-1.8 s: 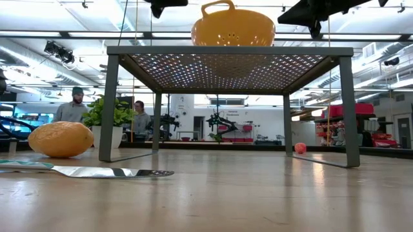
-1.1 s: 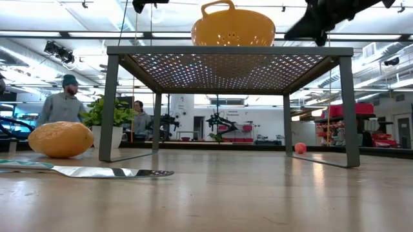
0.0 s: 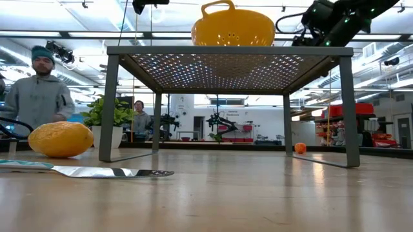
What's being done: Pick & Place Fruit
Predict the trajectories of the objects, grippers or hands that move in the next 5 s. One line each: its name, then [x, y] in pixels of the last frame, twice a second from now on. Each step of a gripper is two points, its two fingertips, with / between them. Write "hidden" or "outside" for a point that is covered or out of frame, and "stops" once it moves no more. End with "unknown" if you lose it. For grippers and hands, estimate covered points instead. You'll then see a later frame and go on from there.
robot's left gripper: [169, 0]/[169, 0] [167, 3]/[167, 3] [163, 10]/[163, 10] [161, 15]/[161, 15] stops
robot's right gripper: [295, 89]/[295, 89] [296, 105]/[296, 105] [300, 108]/[300, 108] [299, 108]/[300, 108] [299, 118]/[305, 119] [301, 134]/[312, 135] [300, 142]/[314, 143] [297, 150]/[310, 151] [298, 153]/[309, 154] [301, 154]/[307, 154] [302, 150]/[308, 150]

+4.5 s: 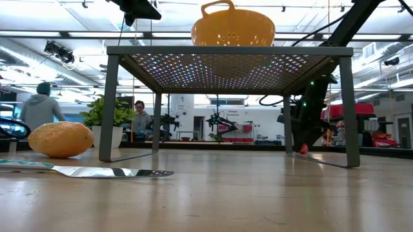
small red fruit: [303, 148] [304, 146] [302, 130] [301, 113] [296, 106] [293, 98] hidden hidden hidden hidden hidden
robot's left gripper: [161, 17]/[161, 17] [161, 16]/[161, 16] [163, 9]/[163, 9] outside outside stops
robot's right gripper: [301, 154]/[307, 154] [302, 150]/[308, 150] [301, 119]/[307, 119] [298, 115]/[303, 116] [297, 115]/[301, 115] [283, 85]/[287, 86] [279, 77]/[283, 79] [258, 44]/[260, 49] [250, 11]/[251, 19] [242, 14]/[243, 22] [235, 16]/[236, 25]

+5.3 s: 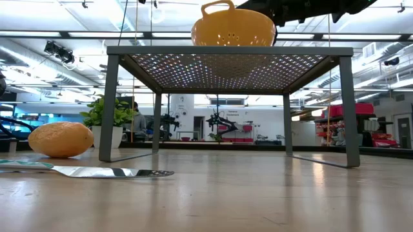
robot's right gripper: [235, 10]/[235, 21] [235, 5]/[235, 17] [235, 5]/[235, 18] [235, 3]/[235, 21] outside/[235, 13] outside/[236, 6] outside/[237, 1] outside outside stops

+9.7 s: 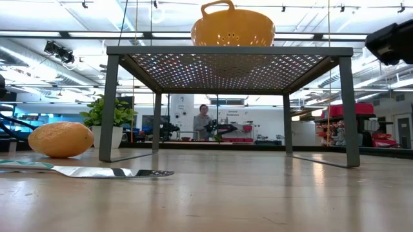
round yellow-brown fruit: hidden hidden hidden hidden hidden hidden hidden hidden hidden [412, 103] [411, 91]

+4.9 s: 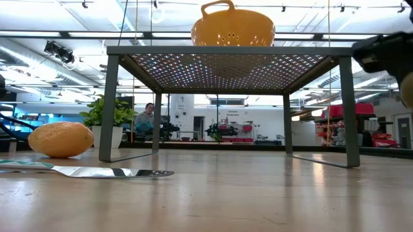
robot's right gripper: outside outside outside/[399, 25] outside outside outside outside outside outside outside outside

